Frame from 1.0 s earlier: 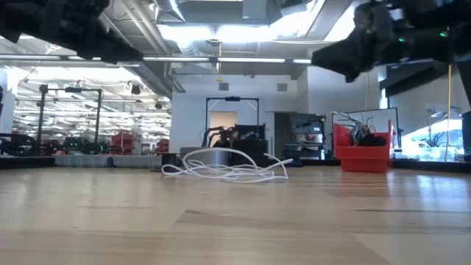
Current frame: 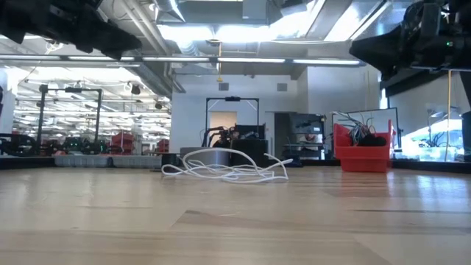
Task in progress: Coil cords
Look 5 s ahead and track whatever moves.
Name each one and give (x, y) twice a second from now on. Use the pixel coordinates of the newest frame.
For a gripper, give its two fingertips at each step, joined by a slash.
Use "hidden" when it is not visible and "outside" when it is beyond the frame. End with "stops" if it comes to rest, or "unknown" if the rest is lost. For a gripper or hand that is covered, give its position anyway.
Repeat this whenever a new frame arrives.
robot's left gripper: (142, 46)/(138, 45) (143, 53)/(139, 51) (136, 76)/(134, 74) (131, 82)/(131, 80) stops
robot's right gripper: (351, 45)/(349, 51) (351, 49)/(349, 54) (351, 53)/(349, 58) (351, 65)/(349, 69) (355, 92)/(352, 95) (354, 95)/(352, 98) (359, 95)/(357, 99) (363, 67)/(361, 72) stops

